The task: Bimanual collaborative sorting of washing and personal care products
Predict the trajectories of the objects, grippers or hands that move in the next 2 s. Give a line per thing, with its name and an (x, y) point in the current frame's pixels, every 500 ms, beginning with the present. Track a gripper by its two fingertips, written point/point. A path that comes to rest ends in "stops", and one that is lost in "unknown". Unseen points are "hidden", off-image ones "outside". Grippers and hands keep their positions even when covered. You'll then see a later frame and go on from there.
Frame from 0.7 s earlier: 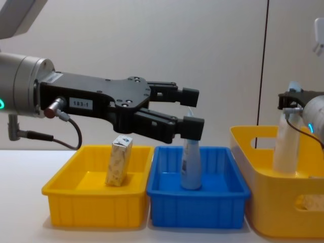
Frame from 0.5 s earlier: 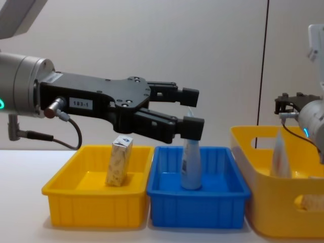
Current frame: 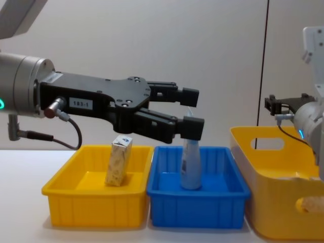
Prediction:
right gripper: (268, 103)/(305, 100) (271, 79)/(320, 78) (289, 78)/(323, 79) (302, 87)/(323, 90) (308, 101)/(323, 103)

